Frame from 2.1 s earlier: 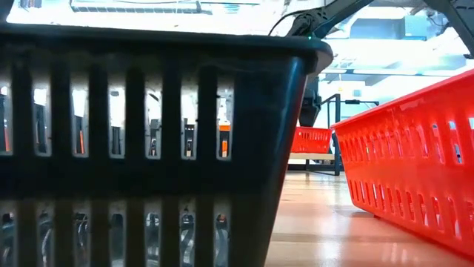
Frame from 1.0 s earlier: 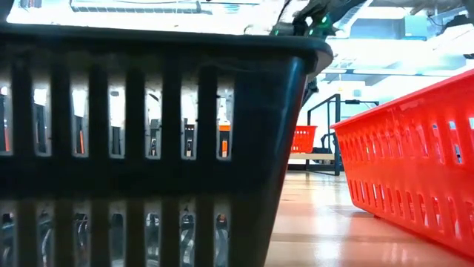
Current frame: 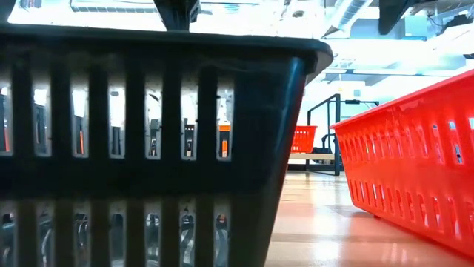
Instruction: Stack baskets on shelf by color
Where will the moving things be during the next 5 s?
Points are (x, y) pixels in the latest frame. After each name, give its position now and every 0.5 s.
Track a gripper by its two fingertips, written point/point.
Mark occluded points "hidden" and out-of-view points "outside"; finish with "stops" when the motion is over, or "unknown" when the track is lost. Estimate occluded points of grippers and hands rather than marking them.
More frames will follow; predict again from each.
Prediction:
black plastic basket: (141, 159) (141, 159) (141, 159) (141, 96) (170, 82) (196, 137) (200, 145) (153, 121) (148, 35) (215, 13) (195, 56)
left gripper: (178, 48)/(184, 41) (190, 78)/(193, 74) (190, 122)/(193, 126) (174, 137)/(178, 137) (172, 133)/(176, 133) (182, 137)/(186, 137) (182, 149)/(186, 149) (184, 128)/(188, 128) (196, 27)/(199, 27) (205, 8)/(209, 8) (196, 50)/(199, 49)
right gripper: (382, 35)/(388, 30) (423, 43)/(429, 37) (421, 33)/(427, 29) (426, 30)/(431, 27) (426, 30)/(431, 27) (426, 30)/(431, 27) (426, 30)/(431, 27) (426, 30)/(431, 27) (423, 30)/(429, 27) (413, 32)/(419, 29) (384, 42)/(390, 36)

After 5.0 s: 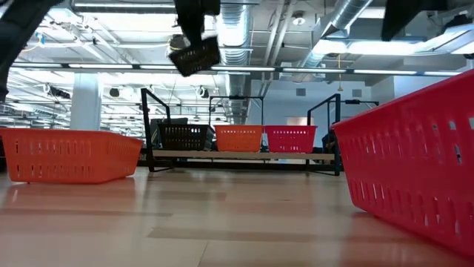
black plastic basket: (195, 56) (190, 99) (190, 99) (176, 116) (181, 118) (186, 120) (186, 130) (186, 134) stops
left gripper: (196, 50)/(199, 49) (204, 92)/(207, 90) (202, 91)/(205, 90) (191, 109)/(194, 108) (197, 109)/(200, 108) (203, 110)/(206, 108) (203, 111)/(206, 109) (198, 109)/(201, 107) (175, 90)/(176, 86) (141, 60)/(139, 54) (103, 62)/(106, 57)
right gripper: (384, 42)/(390, 36) (368, 42)/(373, 38) (368, 42)/(373, 38) (372, 39)/(377, 35) (370, 38)/(375, 34) (368, 37)/(373, 33) (367, 36)/(373, 33) (367, 36)/(373, 33) (371, 34)/(376, 30) (376, 30)/(382, 27) (376, 27)/(381, 23)

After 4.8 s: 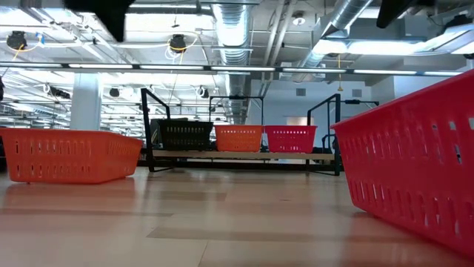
red plastic basket: hidden hidden hidden hidden hidden hidden hidden (107, 94) (132, 62) (205, 35) (227, 40)
left gripper: (121, 42)/(116, 36) (77, 90)/(90, 90) (55, 126)/(79, 128) (64, 137)/(86, 138) (68, 139)/(90, 140) (59, 140)/(80, 141) (64, 153)/(71, 153) (72, 104)/(76, 102) (98, 67)/(101, 65) (173, 51)/(176, 48) (202, 57)/(204, 54)
right gripper: (379, 28)/(385, 24) (370, 24)/(375, 20) (365, 20)/(370, 17) (367, 16)/(372, 13) (366, 11)/(371, 8) outside outside outside (331, 10)/(337, 5) (282, 5)/(293, 1) (257, 11)/(266, 17)

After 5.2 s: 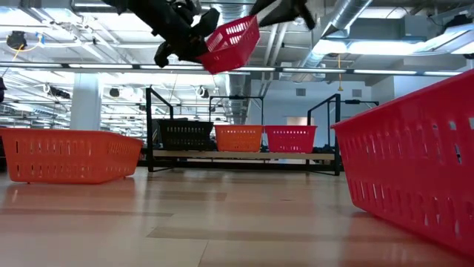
red plastic basket: (230, 45) (228, 68) (232, 66) (244, 69) (256, 72) (267, 75) (290, 76) (289, 86) (295, 99) (297, 102) (293, 108)
left gripper: (207, 61)/(210, 58) (214, 79)/(217, 76) (217, 75)/(220, 72) (213, 53)/(214, 49) (209, 32)/(208, 27) (205, 10)/(201, 4) (161, 25)/(173, 15) stops
right gripper: (250, 15)/(258, 26) (240, 53)/(248, 60) (249, 53)/(255, 59) (260, 63)/(265, 67) (271, 73)/(275, 74) (281, 84)/(285, 81) (304, 81)/(308, 78) (305, 85)/(309, 82) (311, 97)/(314, 94) (313, 98)/(317, 95) (307, 104)/(312, 102)

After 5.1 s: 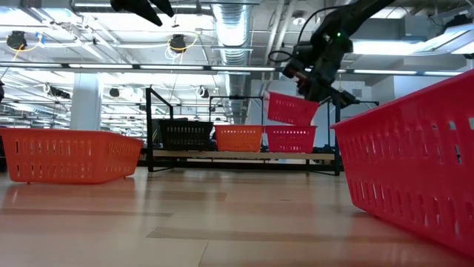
red plastic basket: (292, 109) (292, 110) (295, 112) (298, 111) (298, 109) (296, 110) (295, 114) (294, 117) (288, 108) (286, 101) (298, 120)
right gripper: (306, 105)/(310, 103) (306, 107)/(310, 105) (310, 108)/(314, 105) (313, 104)/(317, 102) (312, 100)/(316, 97) (310, 101)/(315, 99) (309, 107)/(314, 104) (308, 112)/(316, 108) (302, 103)/(312, 100) (300, 92)/(308, 91) (306, 97)/(311, 98)

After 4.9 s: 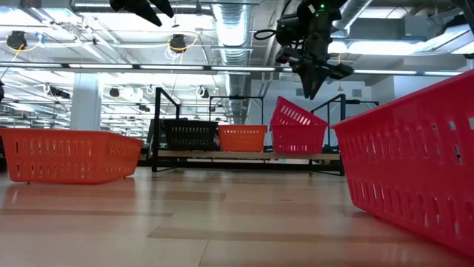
red plastic basket: (298, 120) (298, 120) (305, 135) (308, 135) (308, 135) (308, 135) (308, 135) (308, 135) (308, 135) (310, 135) (315, 136)
red plastic basket: (298, 139) (298, 139) (305, 139) (308, 139) (308, 139) (308, 139) (308, 139) (308, 139) (308, 139) (310, 140) (315, 140)
right gripper: (307, 99)/(312, 100) (304, 89)/(307, 88) (278, 108)/(281, 105) (276, 101)/(278, 98) (309, 94)/(312, 92) (311, 109)/(314, 106) (303, 117)/(306, 115) (300, 120)/(303, 118) (297, 123)/(300, 121) (304, 134)/(306, 132) (300, 135)/(303, 133)

